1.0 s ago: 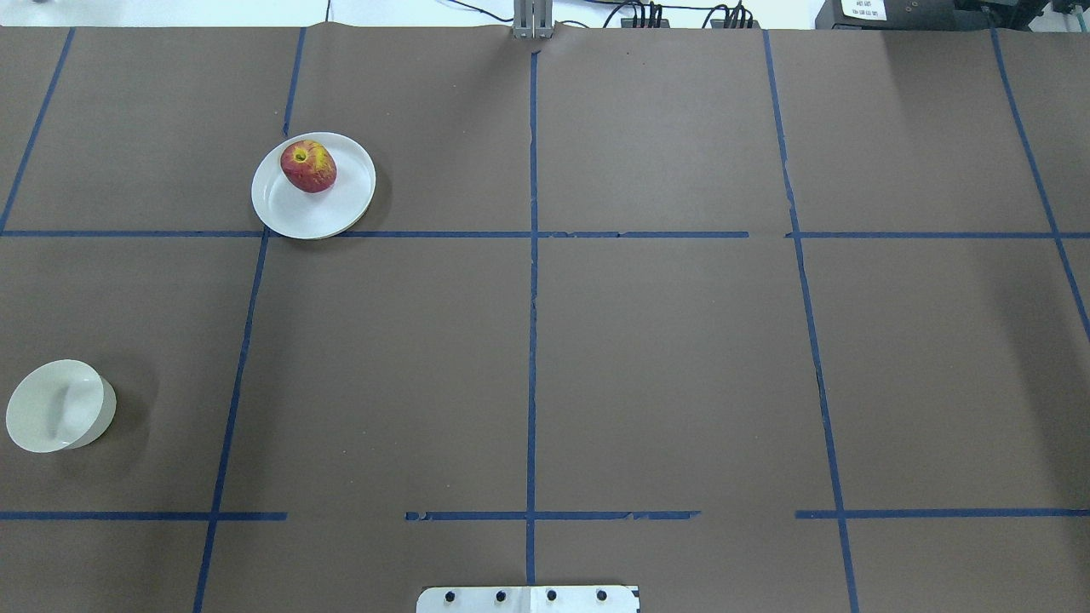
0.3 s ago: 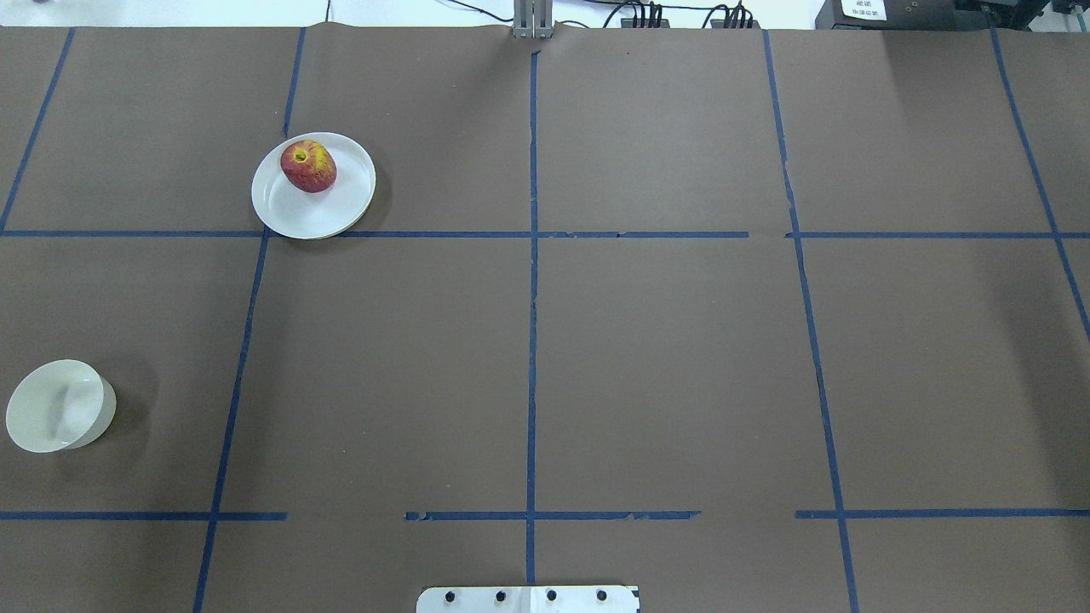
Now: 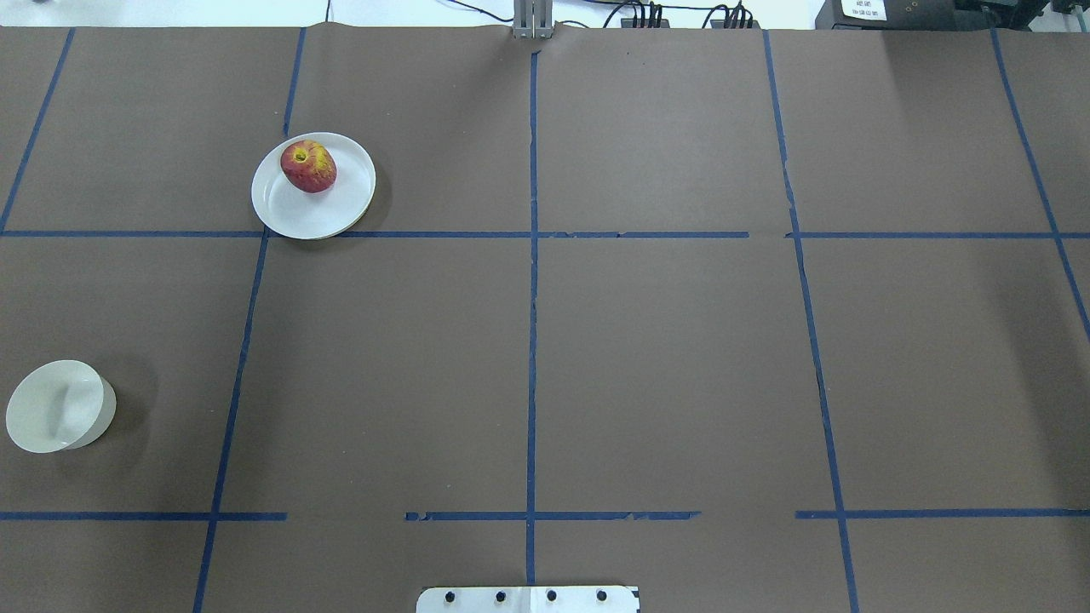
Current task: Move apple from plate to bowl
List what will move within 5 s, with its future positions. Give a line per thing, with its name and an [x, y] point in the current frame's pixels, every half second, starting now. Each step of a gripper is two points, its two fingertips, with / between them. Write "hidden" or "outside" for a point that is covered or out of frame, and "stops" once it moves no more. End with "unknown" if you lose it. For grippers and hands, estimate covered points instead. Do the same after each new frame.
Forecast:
red and yellow apple: [308, 165] [308, 165] [308, 165] [308, 165] [308, 165] [308, 165] [308, 165] [287, 141] [242, 126] [160, 152] hidden
robot's left gripper: outside outside [131, 105]/[198, 104] [232, 138]/[295, 134] [260, 145]/[320, 139] [279, 170]/[336, 165] [283, 179]/[336, 174] [284, 157]/[327, 153] [225, 139]/[274, 135] [39, 190]/[101, 194] outside

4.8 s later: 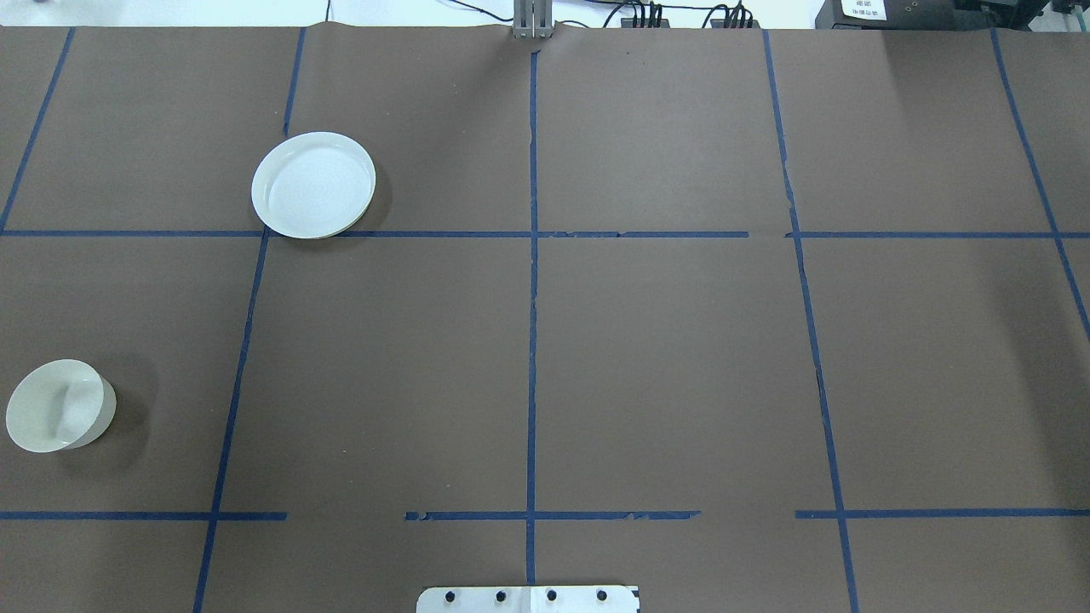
red and yellow apple: hidden hidden [22, 380] [26, 384] [33, 392] [41, 394] [56, 407] [65, 415] stops
robot's left gripper: outside outside outside/[40, 375] [5, 396]/[55, 395] [12, 404]/[62, 403] [17, 403]/[69, 403] [15, 404]/[73, 404] [5, 396]/[69, 395] outside/[5, 380] outside outside

